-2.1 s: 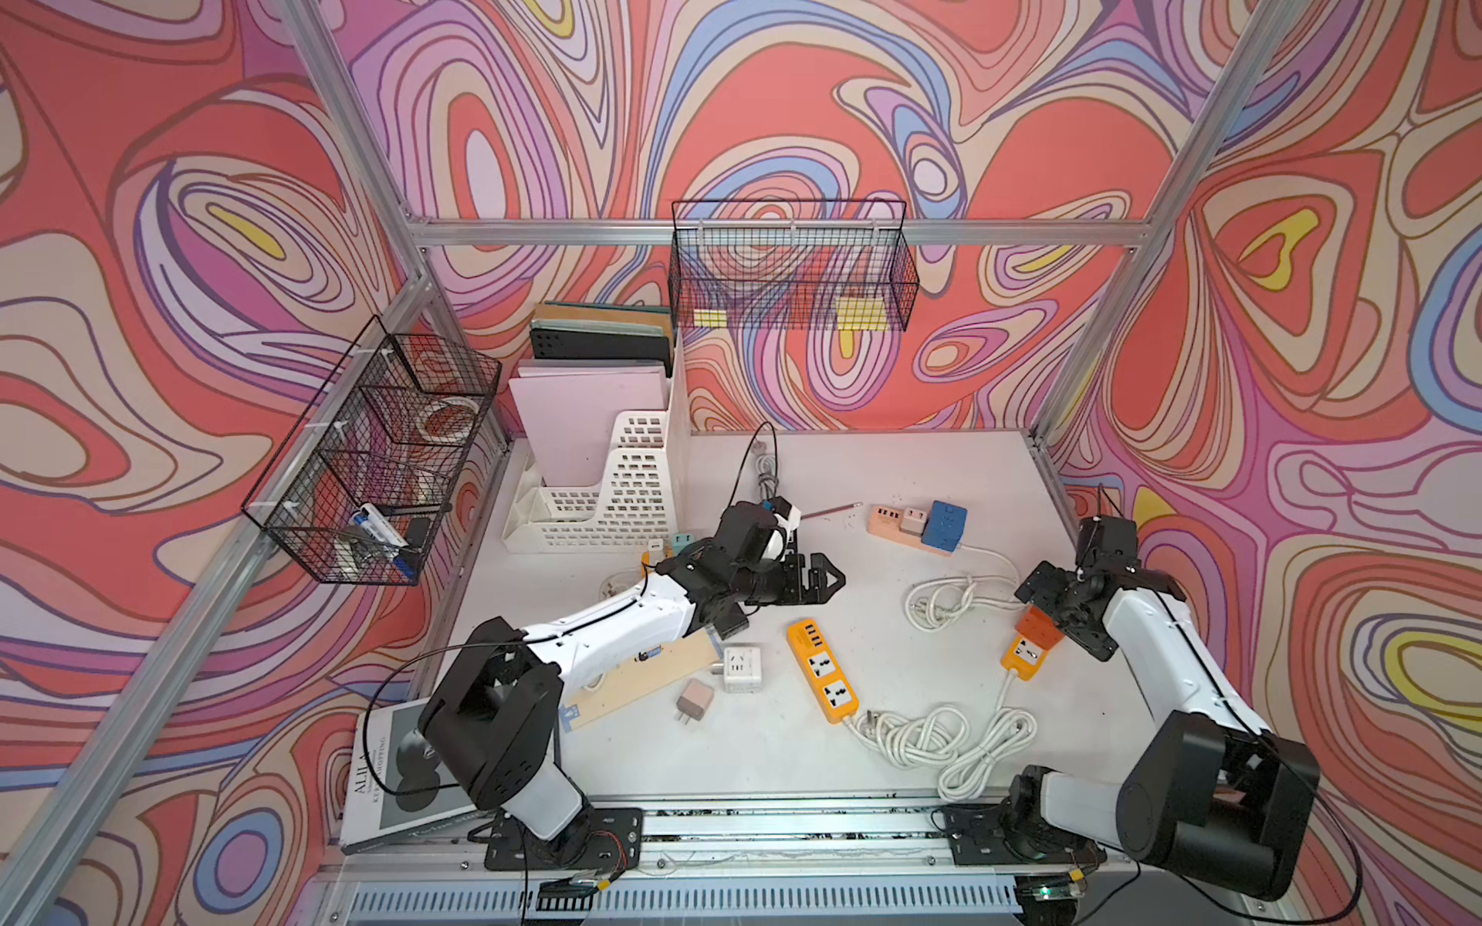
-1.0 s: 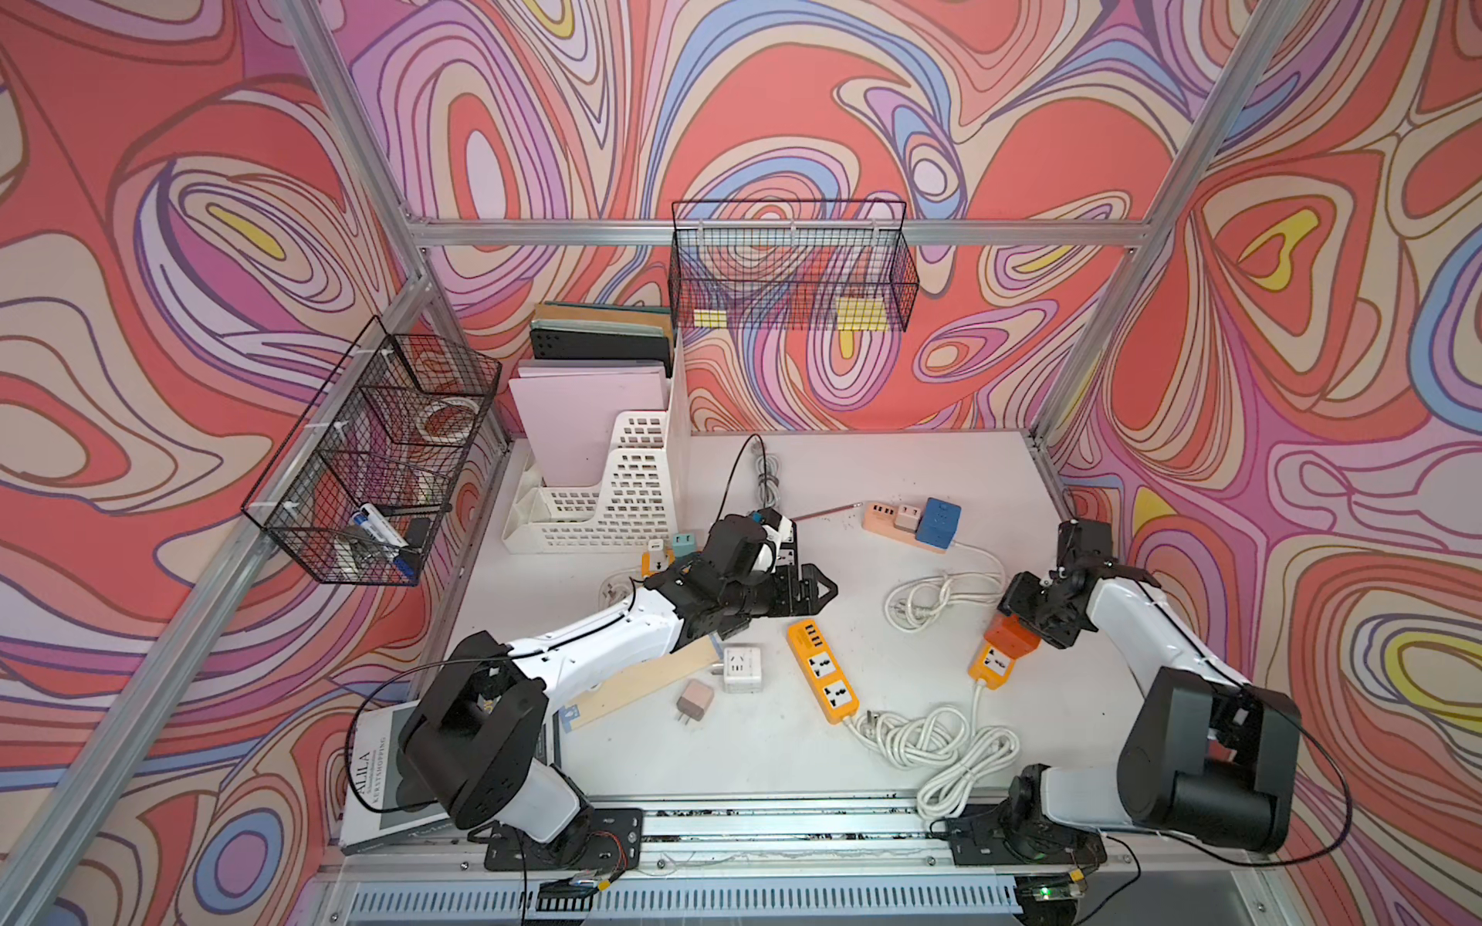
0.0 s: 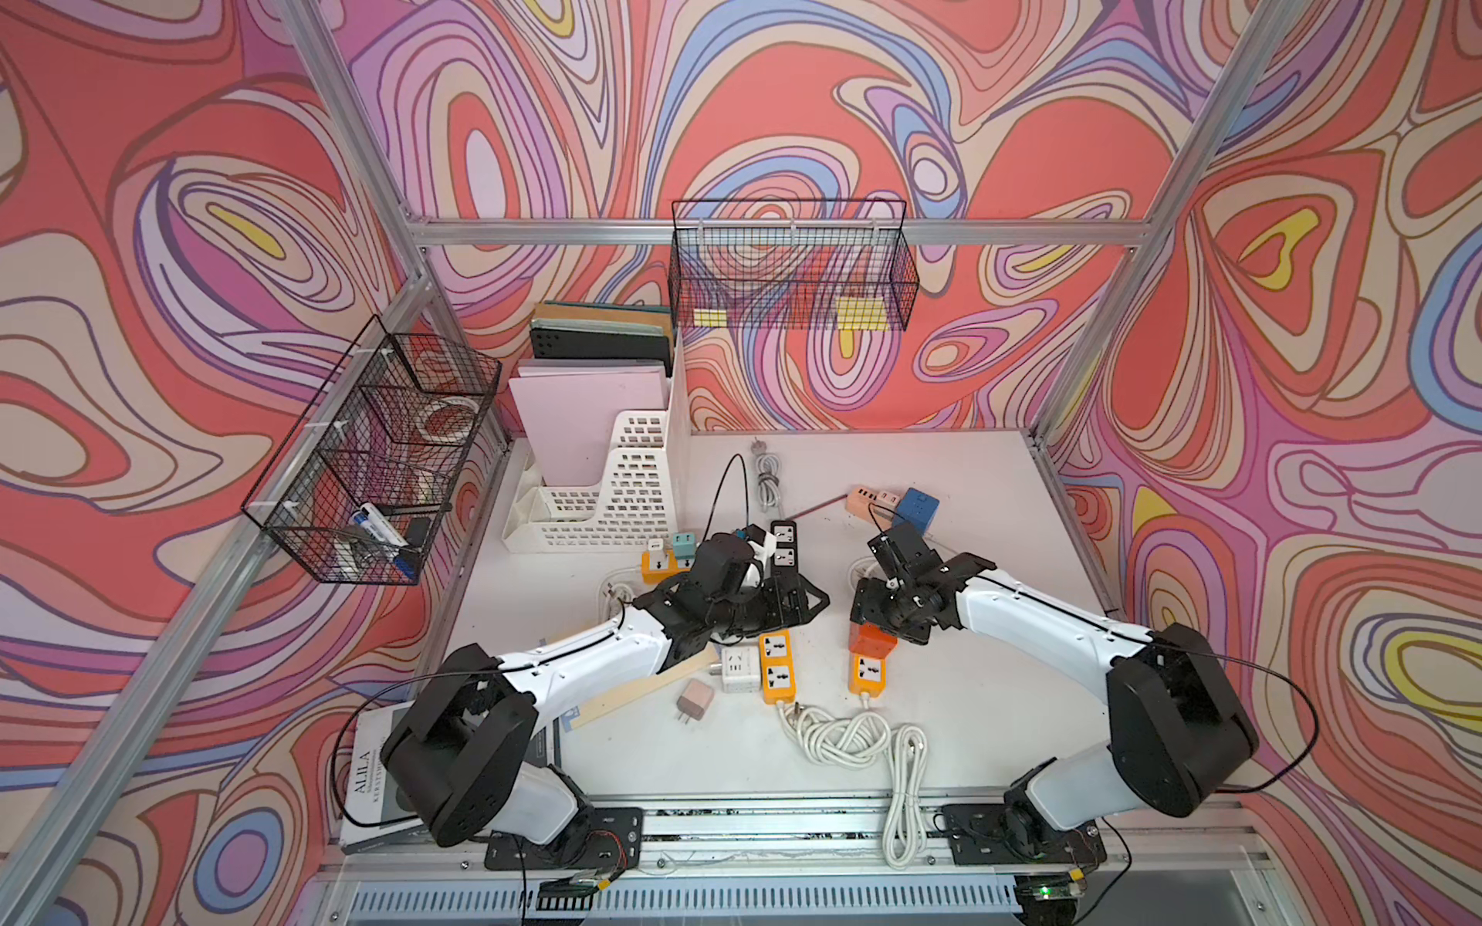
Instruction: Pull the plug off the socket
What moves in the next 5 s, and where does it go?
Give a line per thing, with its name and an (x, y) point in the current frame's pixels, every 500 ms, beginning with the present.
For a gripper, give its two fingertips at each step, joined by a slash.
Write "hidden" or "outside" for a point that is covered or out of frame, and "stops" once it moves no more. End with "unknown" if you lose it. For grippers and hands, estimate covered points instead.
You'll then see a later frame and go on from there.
robot's left gripper: (790, 611)/(828, 601) (800, 611)/(836, 600) (774, 610)/(814, 596) (770, 617)/(810, 604) (787, 620)/(823, 606) (829, 648)/(856, 640) (849, 665)/(865, 661) (855, 659)/(868, 654) (857, 663)/(871, 657) (855, 668)/(872, 661) (846, 669)/(865, 660)

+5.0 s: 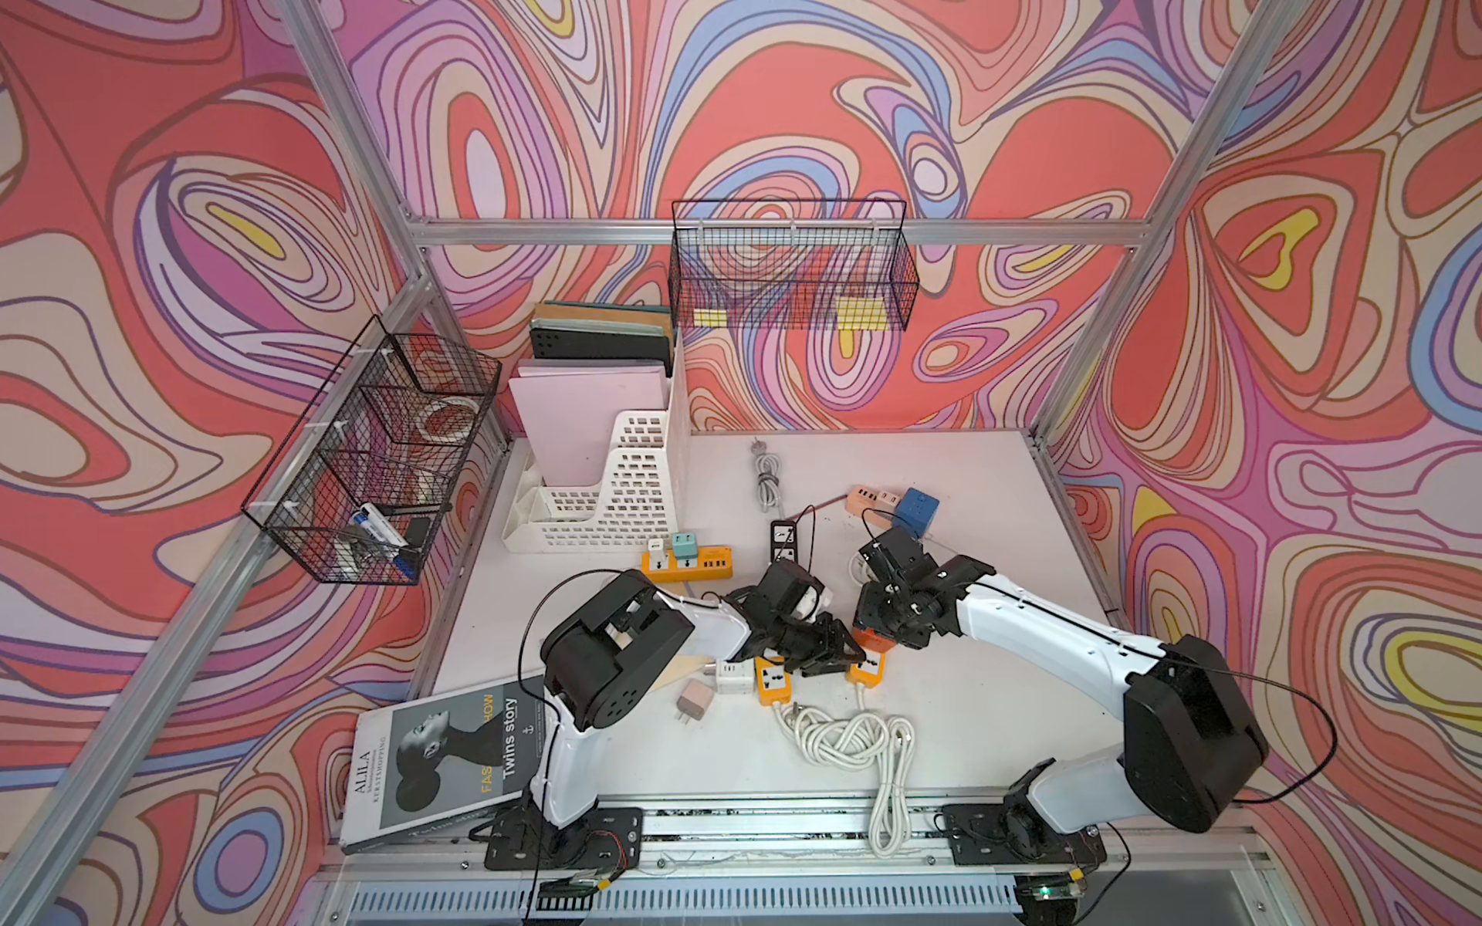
red cube adapter: (875, 630) (875, 627) (877, 622) (873, 608) (873, 605) (871, 614) (898, 615) (923, 620) (942, 632) stops
orange power strip: (873, 641) (873, 639) (870, 631) (858, 615) (854, 609) (848, 608) (840, 606) stops
robot's left gripper: (846, 669)/(865, 660) (843, 669)/(863, 659) (849, 666)/(867, 655) (852, 663)/(879, 641) (852, 663)/(874, 646) (856, 654)/(867, 646) (839, 644)/(868, 627) (783, 601)/(828, 602) (756, 578)/(810, 583) (766, 592)/(813, 582) (769, 601)/(817, 595)
robot's right gripper: (856, 617)/(889, 630) (858, 617)/(892, 627) (862, 614)/(893, 629) (855, 597)/(880, 612) (857, 595)/(881, 611) (856, 604)/(880, 620) (909, 602)/(936, 620) (908, 611)/(933, 632) (943, 618)/(959, 647) (938, 621)/(955, 649) (943, 596)/(974, 637)

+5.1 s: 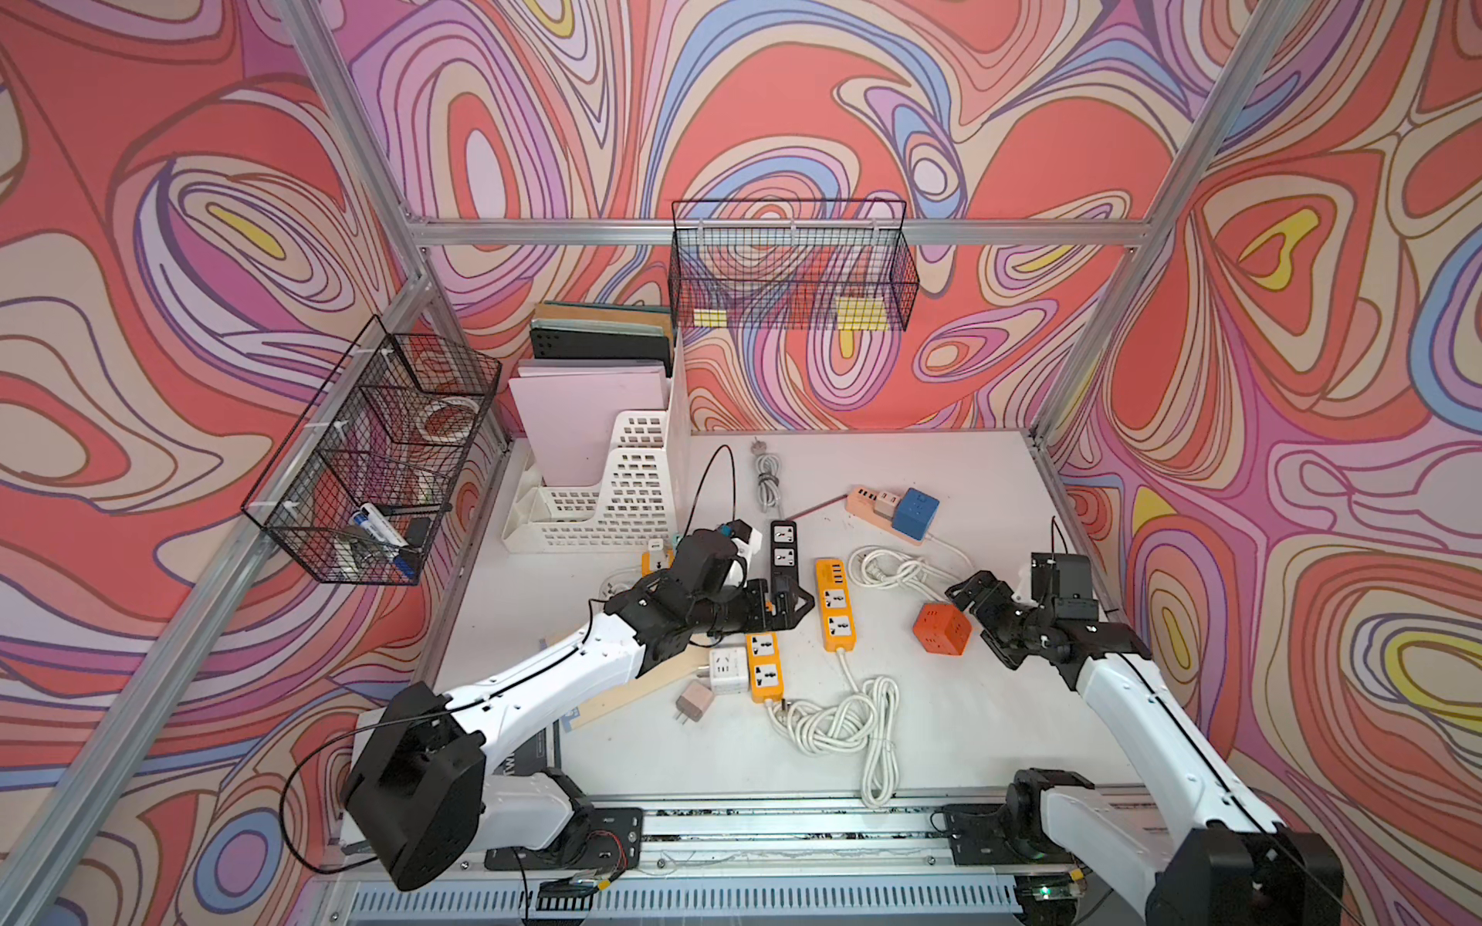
red cube adapter: (940, 627) (940, 627) (940, 629) (957, 634) (962, 633) (963, 632) (963, 632) (963, 632) (963, 637) (961, 646) (959, 652)
pink power strip: (887, 514) (887, 514) (887, 514) (887, 514) (887, 514) (887, 514) (887, 511) (880, 507) (866, 530) (834, 601) (831, 613)
blue cube adapter: (915, 512) (915, 512) (915, 512) (915, 512) (915, 512) (915, 513) (911, 514) (905, 518) (896, 549) (866, 622) (858, 629)
small pink plug: (887, 502) (887, 502) (887, 502) (887, 502) (887, 502) (887, 502) (885, 499) (881, 497) (871, 525) (839, 595) (833, 601)
robot's left gripper: (766, 608)/(813, 602) (776, 611)/(817, 601) (803, 615)/(844, 606) (797, 615)/(840, 607) (780, 607)/(826, 607) (751, 608)/(801, 605) (753, 607)/(803, 598) (760, 603)/(808, 592) (770, 595)/(802, 571) (783, 589)/(807, 562) (803, 598)/(819, 579)
robot's right gripper: (949, 592)/(981, 632) (930, 558)/(946, 589) (874, 577)/(899, 600) (929, 604)/(963, 633) (930, 534)/(967, 555) (907, 514)/(949, 500) (900, 525)/(924, 504) (893, 528)/(913, 510) (870, 552)/(893, 529) (846, 640)/(869, 616) (838, 643)/(860, 621)

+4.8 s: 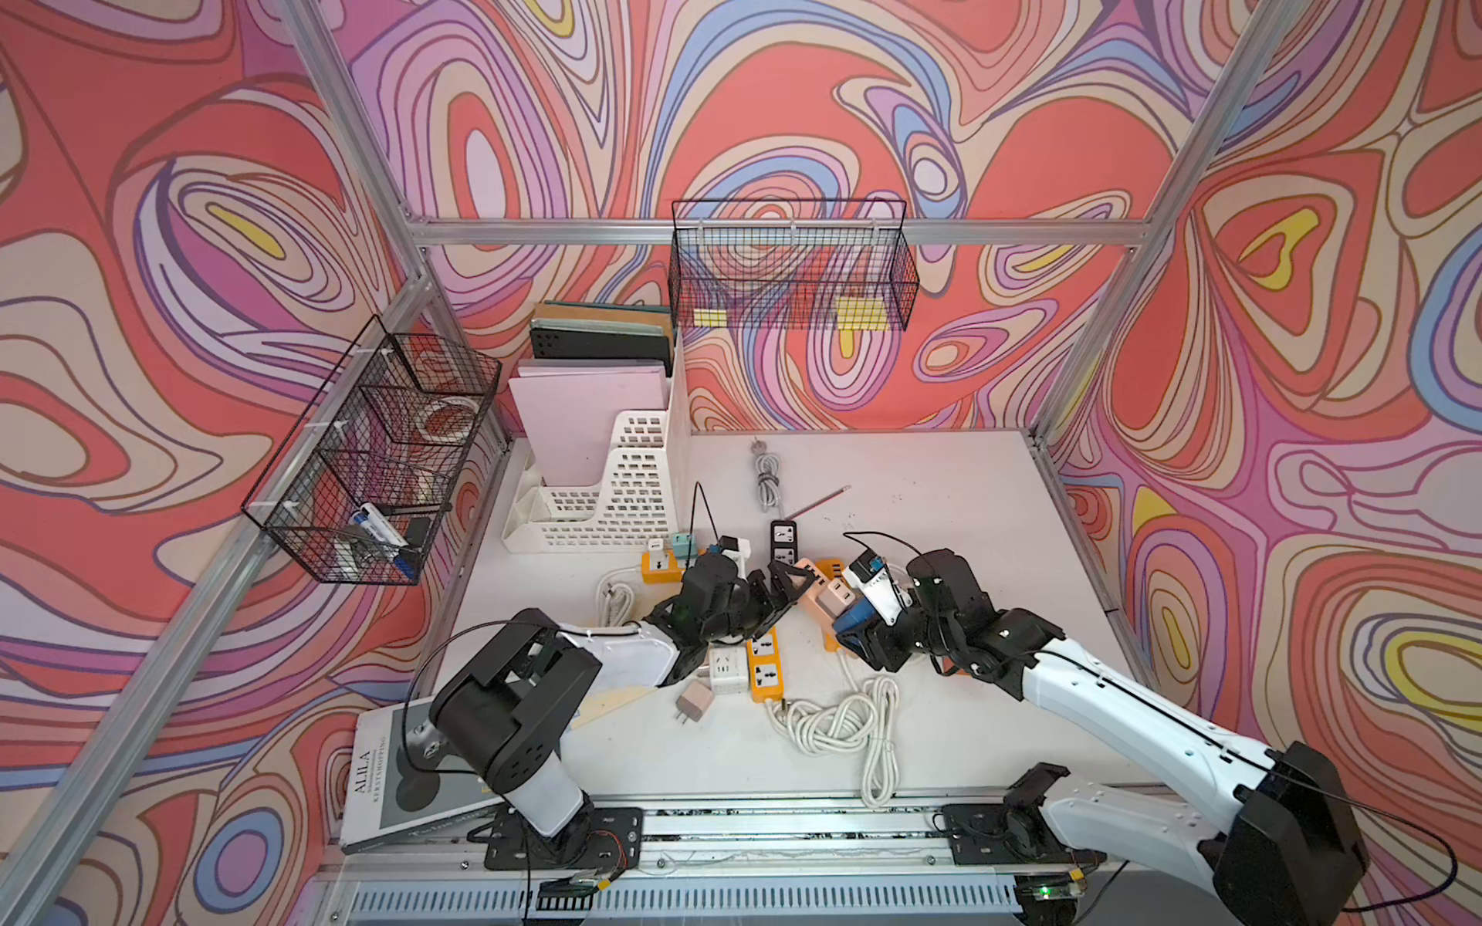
red cube adapter: (959, 651) (959, 655) (962, 670) (965, 678) stops
blue cube adapter: (859, 627) (857, 632) (848, 644) (841, 652) (837, 650) (834, 645) (838, 639) (856, 625) (922, 601) (973, 600) (980, 613)
robot's left gripper: (790, 603)/(814, 577) (817, 593)/(823, 584) (800, 598)/(812, 591) (802, 597)/(815, 591) (794, 595)/(806, 587) (796, 584)/(808, 578) (801, 580)/(813, 572) (773, 581)/(788, 574) (798, 569)/(809, 563) (816, 563)/(826, 556) (830, 552)/(840, 545)
robot's right gripper: (838, 638)/(861, 615) (834, 642)/(856, 621) (842, 633)/(881, 600) (824, 646)/(848, 623) (819, 641)/(838, 622) (826, 629)/(846, 612) (836, 628)/(861, 610) (836, 612)/(860, 595) (953, 569)/(970, 593) (986, 577)/(995, 608) (999, 580)/(1020, 624)

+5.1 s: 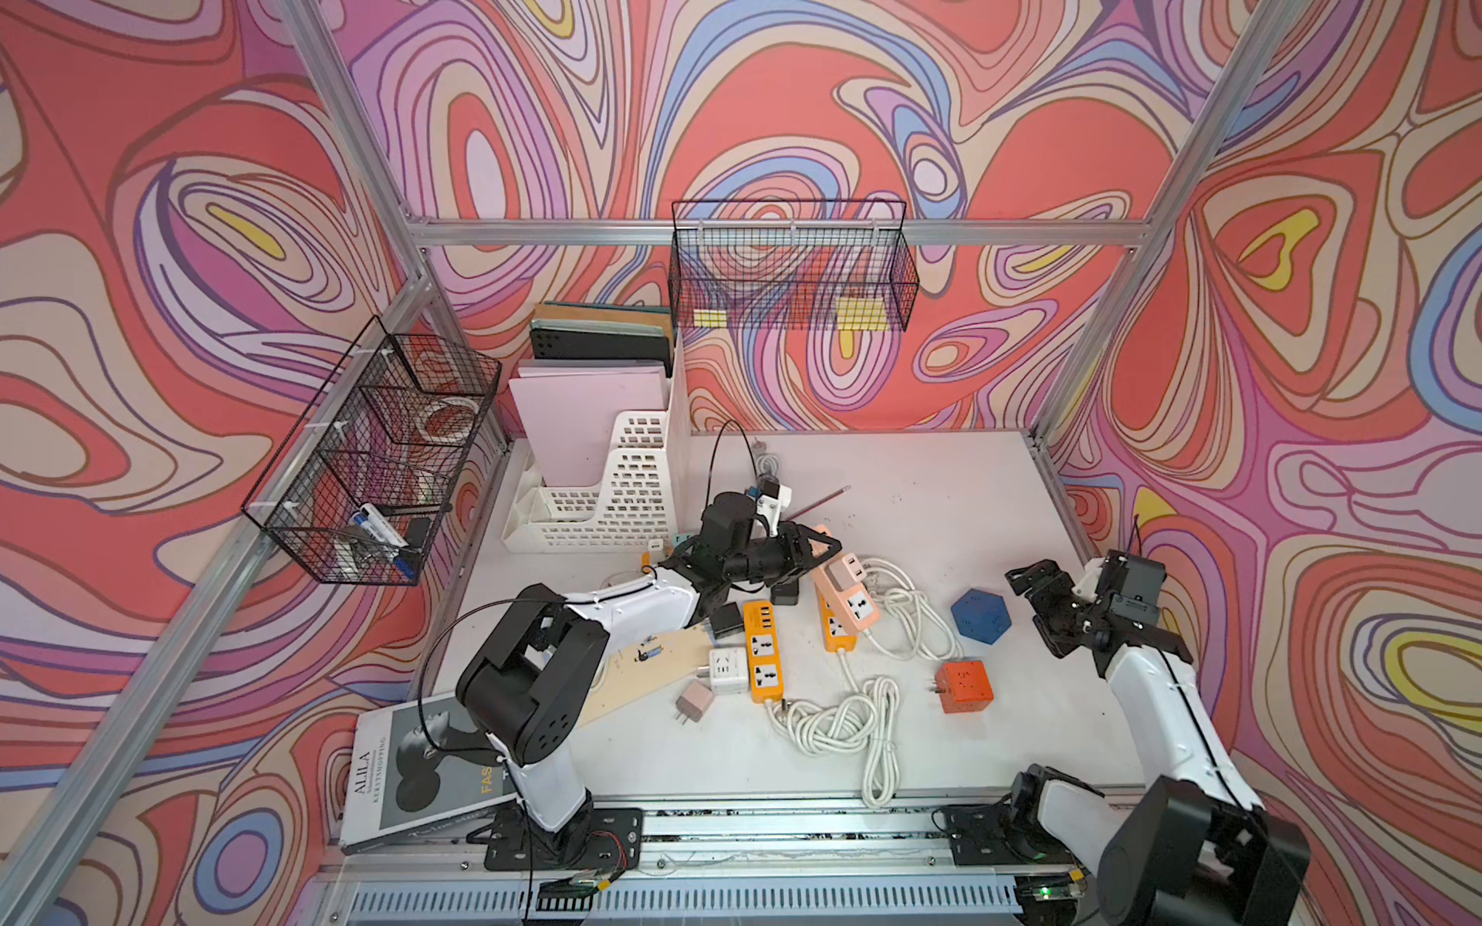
pink power strip: (843, 586) (837, 601) (832, 612) (837, 615) (862, 585) (892, 546) (920, 520) (922, 518) (903, 511) stops
small pink plug: (845, 572) (841, 587) (839, 596) (842, 599) (881, 598) (929, 595) (945, 604) (943, 620) (928, 619) (907, 609) (899, 606)
robot's left gripper: (831, 554)/(841, 547) (827, 563)/(840, 557) (820, 578)/(834, 572) (826, 576)/(840, 571) (812, 577)/(826, 571) (887, 513)/(900, 508) (908, 483)/(920, 478) (898, 487)/(917, 479) (845, 502)/(885, 487) (758, 550)/(807, 554) (702, 615)/(749, 616)
robot's right gripper: (1009, 575)/(1034, 616) (883, 566)/(910, 555) (817, 585)/(847, 576) (829, 596)/(841, 593) (864, 598)/(875, 593) (918, 579)/(925, 586) (938, 591)/(947, 599) (935, 608)/(945, 617) (921, 610)/(929, 619) (901, 598)/(907, 607) (898, 585)/(916, 606)

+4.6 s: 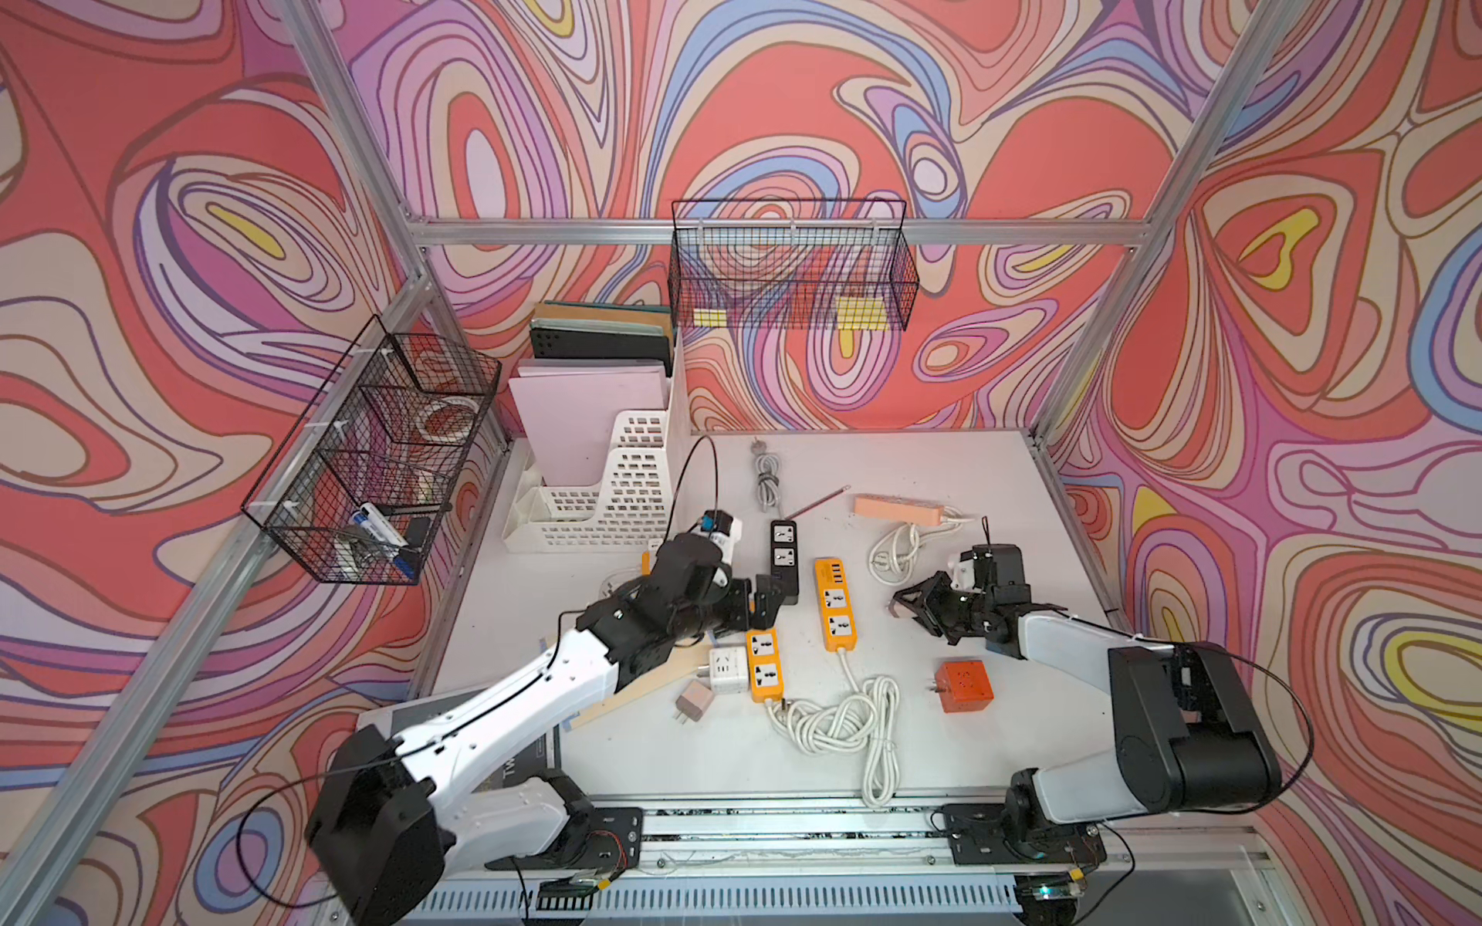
orange power strip with white plug: (688, 563) (688, 563) (688, 563) (688, 563) (688, 563) (689, 564) (710, 571) (777, 588) (806, 634) (807, 643) (810, 649)
teal plug: hidden hidden (685, 546) (685, 546) (685, 546) (687, 548) (711, 557) (780, 570) (815, 618) (818, 628) (821, 633)
robot's left gripper: (737, 584)/(785, 589) (693, 612)/(742, 613) (659, 593)/(717, 589) (606, 575)/(664, 554) (575, 627)/(629, 593) (558, 639)/(616, 603) (569, 636)/(623, 600) (664, 615)/(696, 583) (735, 624)/(766, 595) (734, 625)/(765, 597) (753, 612)/(785, 588)
robot's right gripper: (897, 597)/(903, 606) (907, 577)/(929, 600) (834, 586)/(851, 598) (712, 614)/(740, 582) (723, 585)/(733, 549) (709, 577)/(714, 550) (730, 589)/(734, 567) (798, 632)/(815, 612) (815, 669)/(838, 657) (805, 691)/(837, 677) (837, 650)/(872, 643)

